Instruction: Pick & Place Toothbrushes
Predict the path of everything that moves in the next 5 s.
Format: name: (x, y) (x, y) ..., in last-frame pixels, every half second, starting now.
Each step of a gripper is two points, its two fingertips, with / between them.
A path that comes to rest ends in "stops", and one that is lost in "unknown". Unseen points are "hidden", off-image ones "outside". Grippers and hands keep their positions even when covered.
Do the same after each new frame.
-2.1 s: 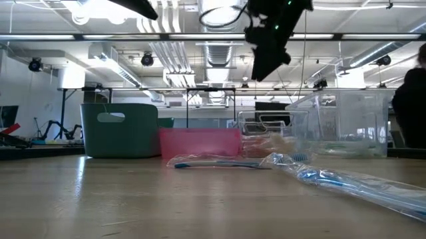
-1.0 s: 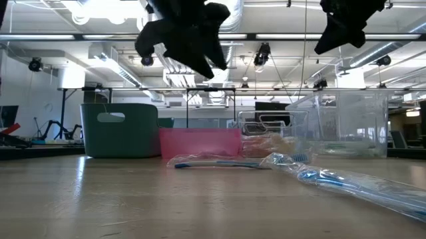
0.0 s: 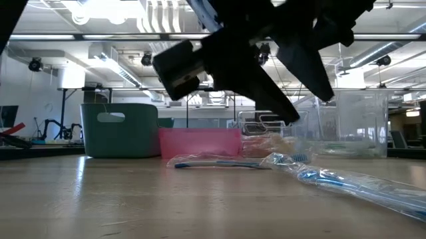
blue toothbrush in plastic wrapper: (353, 186) (331, 188) (309, 189) (288, 191) (266, 137) (245, 83) (226, 44) (217, 67) (207, 91) (203, 112) (207, 131)
robot's left gripper: (318, 92)/(288, 111) (337, 151)/(305, 171) (300, 176)/(274, 188) (241, 190)/(220, 194) (198, 172)/(187, 172) (198, 88)/(197, 88) (212, 46)/(212, 46) (213, 61)/(213, 61) (210, 85)/(209, 85) (205, 117)/(204, 117) (207, 129)/(206, 130)

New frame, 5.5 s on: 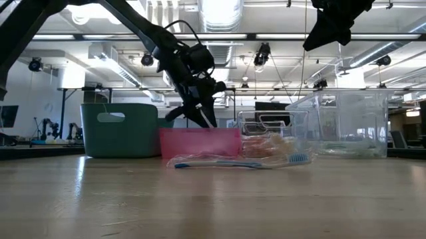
blue and white wrapped toothbrush: (241, 162) (241, 162) (241, 162) (241, 162) (241, 162) (240, 162) (245, 113) (251, 64) (256, 15) (255, 11) (255, 9)
robot's left gripper: (213, 125)/(207, 129) (220, 107)/(216, 111) (229, 89)/(226, 93) (237, 85)/(236, 81) (229, 144)/(228, 143) (223, 170)/(222, 173) (219, 152)/(219, 153) (257, 47)/(258, 47) (259, 5)/(260, 3) outside outside
robot's right gripper: (304, 48)/(305, 51) (305, 49)/(305, 50) (305, 49)/(306, 52) (304, 48)/(307, 52) (307, 50)/(310, 55) (307, 50)/(311, 56) (314, 51)/(316, 54) (316, 24)/(316, 26) outside outside outside

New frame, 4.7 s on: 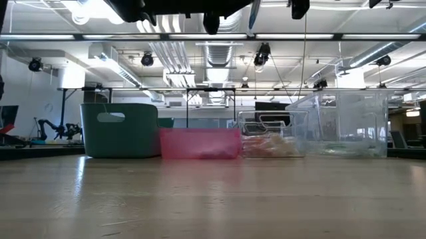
blue and white wrapped toothbrush: (255, 10) (255, 9) (275, 11) (294, 13) (288, 11) (275, 9) (264, 11) (261, 13) (257, 21) (250, 34) (222, 51)
robot's left gripper: outside outside outside (256, 13)/(258, 18) outside/(261, 20) (272, 2)/(264, 24) (270, 6)/(262, 25) (266, 14)/(265, 17) (266, 15)/(264, 18) (251, 33)/(249, 36) (227, 50)/(226, 52)
robot's right gripper: outside outside outside outside outside outside (252, 4)/(252, 5) (251, 2)/(251, 3) outside/(252, 6) outside/(278, 10) outside

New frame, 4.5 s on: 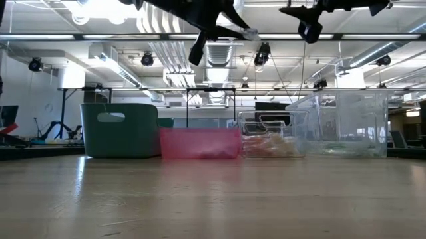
blue and white wrapped toothbrush: (250, 34) (222, 51) (201, 70) (200, 100) (202, 130) (202, 144) (204, 153) stops
robot's left gripper: (251, 33)/(249, 36) (227, 50)/(226, 52) (205, 71)/(203, 73) (203, 105)/(201, 106) (201, 132)/(200, 133) (206, 139)/(203, 140) (210, 135)/(202, 138) (234, 51)/(234, 51) outside (130, 12)/(130, 12) (111, 28)/(111, 28)
robot's right gripper: outside/(278, 10) outside outside outside outside/(297, 7) (301, 3)/(299, 11) (302, 4)/(299, 11) outside (270, 6)/(270, 6) (313, 26)/(313, 27) (331, 41)/(331, 41)

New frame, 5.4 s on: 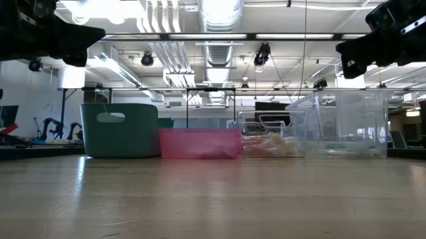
robot's left gripper: (107, 43)/(107, 43) (111, 59)/(111, 59) (111, 66)/(111, 66) (109, 76)/(109, 76) stops
robot's right gripper: (336, 47)/(336, 47) (326, 65)/(326, 65) (327, 62)/(327, 62) (330, 76)/(330, 76) (330, 77)/(330, 77) (330, 77)/(330, 77) (330, 77)/(330, 77) (333, 62)/(333, 62) (333, 67)/(333, 67) stops

